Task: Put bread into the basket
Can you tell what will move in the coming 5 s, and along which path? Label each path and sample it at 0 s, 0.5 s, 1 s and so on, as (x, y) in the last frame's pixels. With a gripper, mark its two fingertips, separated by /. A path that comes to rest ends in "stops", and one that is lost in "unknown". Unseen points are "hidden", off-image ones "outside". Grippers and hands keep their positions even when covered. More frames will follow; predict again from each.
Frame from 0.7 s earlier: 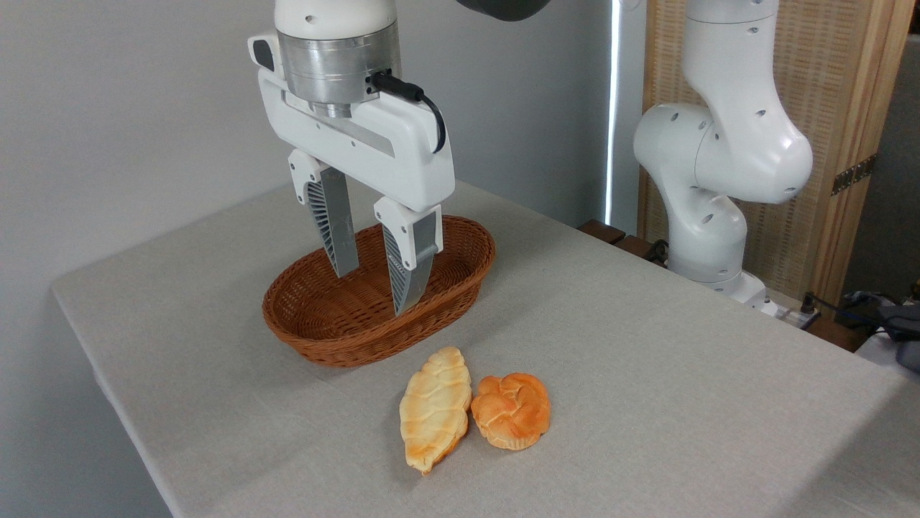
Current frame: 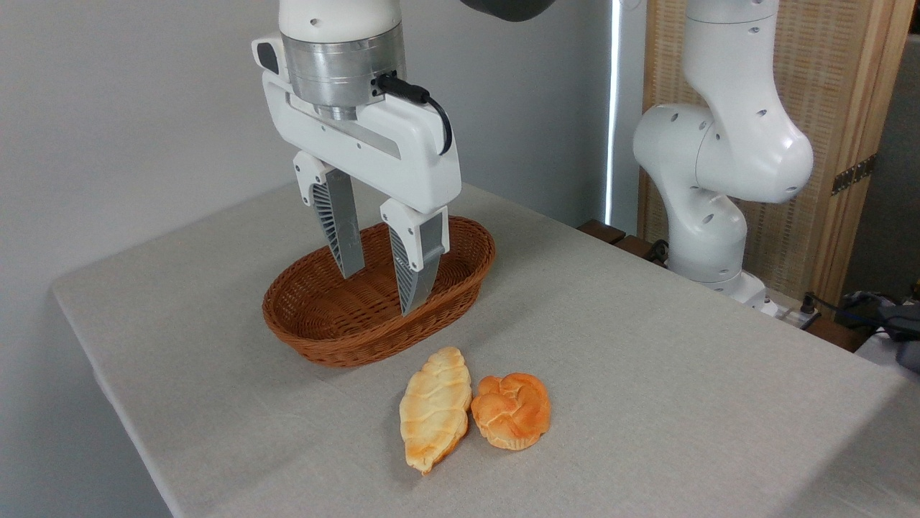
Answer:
round orange bread roll: (510, 410) (510, 410) (510, 410) (510, 410) (510, 410) (510, 410) (508, 409) (504, 406) (466, 366) (405, 310) (376, 300)
robot gripper: (408, 312)/(349, 276) (430, 322)/(365, 286) (464, 344)/(402, 305) (515, 385)/(470, 338) (530, 415)/(502, 362) (518, 433)/(504, 374) (510, 436)/(502, 383) (505, 427)/(500, 389) (467, 384)/(463, 350) (412, 319)/(407, 289) (397, 293)/(381, 264)

